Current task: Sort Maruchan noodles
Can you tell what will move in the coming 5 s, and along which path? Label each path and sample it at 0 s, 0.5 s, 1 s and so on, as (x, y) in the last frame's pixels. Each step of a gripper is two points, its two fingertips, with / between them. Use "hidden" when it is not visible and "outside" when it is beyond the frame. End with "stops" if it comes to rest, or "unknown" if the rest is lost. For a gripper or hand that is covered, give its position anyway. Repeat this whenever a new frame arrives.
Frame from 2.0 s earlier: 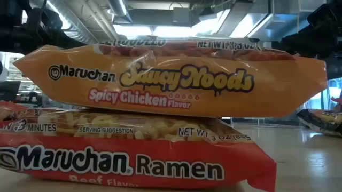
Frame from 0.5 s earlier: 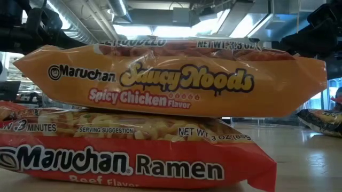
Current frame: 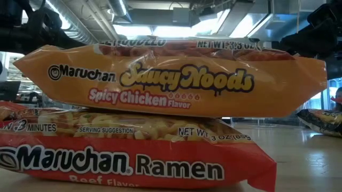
robot's left gripper: (93, 51)/(93, 50) (94, 47)/(94, 47) (98, 35)/(98, 34) (119, 40)/(119, 40) (126, 50)/(125, 50) (132, 62)/(132, 61) (143, 69)/(143, 68) (158, 87)/(158, 87) (156, 91)/(156, 91) (156, 91)/(156, 91) (164, 82)/(164, 82)
robot's right gripper: (287, 40)/(287, 40) (286, 35)/(286, 35) (268, 37)/(268, 37) (245, 42)/(245, 42) (236, 61)/(234, 72) (230, 80)/(233, 99) (226, 88)/(233, 114) (205, 97)/(213, 125) (185, 94)/(194, 119) (171, 70)/(177, 96) (168, 80)/(173, 96)

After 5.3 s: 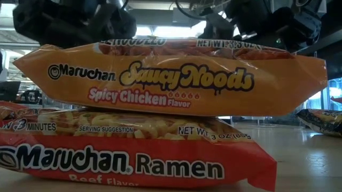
black Maruchan Fire Noodles packet: hidden hidden (203, 22) (197, 5) (193, 0) (191, 0) (190, 4) (185, 20) (180, 43) (179, 48) (180, 48)
robot's left gripper: (160, 68)/(160, 67) (153, 23)/(153, 22) (156, 18)/(156, 16) (158, 17)/outside (181, 12)/outside (189, 12)/outside (189, 15)/(191, 2) (178, 35)/(180, 25) (170, 60)/(171, 54) (171, 65)/(172, 59) (171, 65)/(173, 59)
robot's right gripper: (171, 79)/(173, 87) (195, 47)/(195, 53) (203, 20)/(202, 26) outside/(198, 3) outside outside outside (222, 0)/(214, 21) outside/(201, 10) (182, 26)/(181, 42) (176, 42)/(175, 58)

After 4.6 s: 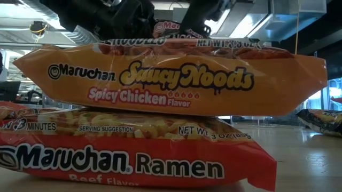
black Maruchan Fire Noodles packet: (179, 48) (180, 48) (184, 40) (200, 33) (230, 41) hidden hidden hidden hidden hidden (240, 113)
clear plastic bin: (267, 92) (267, 92) (267, 92) (267, 92) (267, 92) (267, 92) (267, 92) (267, 92) (262, 92) (259, 92) (256, 92)
robot's left gripper: (171, 65)/(172, 59) (171, 65)/(173, 59) (170, 66)/(173, 58) (144, 64)/(142, 54) (145, 63)/(140, 55) (151, 62)/(144, 53) (151, 62)/(143, 52) (151, 61)/(144, 52) (151, 61)/(144, 51) stops
robot's right gripper: (181, 29)/(180, 46) (175, 42)/(174, 57) (173, 47)/(173, 51) (199, 31)/(197, 35) (232, 42)/(232, 43) (247, 63)/(247, 63) (249, 87)/(249, 86) (245, 99)/(244, 99) (236, 99)/(236, 98) (238, 108)/(237, 107) (236, 107)/(236, 105)

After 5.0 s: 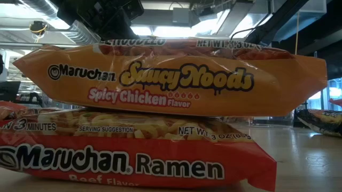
black Maruchan Fire Noodles packet: (240, 113) (236, 113) stops
black and orange noodle packet: (329, 122) (329, 122) (329, 122) (329, 122) (329, 122) (329, 122) (329, 122) (329, 122) (330, 123) (304, 117) (259, 108)
clear plastic bin: (256, 92) (251, 92) (246, 92) stops
robot's left gripper: (152, 60)/(146, 49) (152, 60)/(145, 50) (152, 59)/(145, 49) (152, 60)/(145, 48) (149, 60)/(145, 45) (133, 58)/(127, 40) (130, 55)/(120, 38) (134, 54)/(127, 38) (136, 54)/(129, 40) (136, 54)/(130, 40) (143, 50)/(142, 38)
robot's right gripper: (236, 107)/(236, 105) (234, 103)/(234, 100) (231, 101)/(232, 99) (235, 94)/(237, 92) (223, 59)/(223, 65) (236, 38)/(230, 51) (287, 77)/(285, 84) (305, 112)/(310, 115) (310, 123)/(315, 124) (307, 120)/(308, 120) (249, 73)/(249, 73)

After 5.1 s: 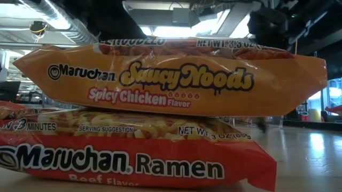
black and orange noodle packet: (250, 106) (213, 113) (212, 113) (215, 113) (226, 113) (237, 112) (244, 111) (247, 110) (250, 108) (250, 95) (247, 73)
robot's left gripper: (145, 49)/(146, 39) (165, 67)/(174, 54) (200, 85)/(214, 73) (213, 96)/(229, 85) (218, 99)/(226, 95) (226, 96)/(226, 96) (227, 95)/(227, 95) (227, 95)/(227, 95) (227, 94)/(229, 93) (212, 74)/(215, 71) (201, 65)/(202, 61)
robot's right gripper: (241, 69)/(241, 69) (218, 70)/(218, 70) (216, 69)/(216, 69) (213, 68)/(213, 68) (206, 68)/(206, 68) (214, 62)/(215, 64) (233, 75)/(227, 83) (241, 111)/(235, 113) (241, 112)/(238, 113) (246, 83)/(243, 86) (242, 52)/(241, 54)

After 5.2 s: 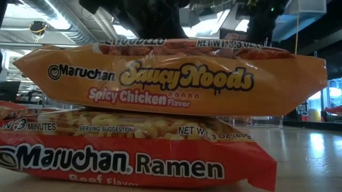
black and orange noodle packet: (246, 64) hidden hidden hidden hidden (244, 112) stops
robot's left gripper: (200, 64)/(201, 60) (200, 63)/(201, 59) (200, 63)/(201, 59) (200, 63)/(201, 59) (201, 62)/(201, 57) (201, 62)/(201, 56) (201, 61)/(201, 56) (195, 51)/(195, 43) (128, 50)/(123, 44) (85, 90)/(82, 86) (67, 102)/(64, 100)
robot's right gripper: (241, 57)/(240, 57) (245, 84)/(245, 84) (241, 94)/(240, 93) (240, 108)/(239, 107) (239, 112)/(239, 110) (242, 108)/(242, 104) (241, 90)/(242, 88) (230, 51)/(228, 55) (229, 31)/(223, 46) (217, 56)/(215, 68) (208, 82)/(208, 89)

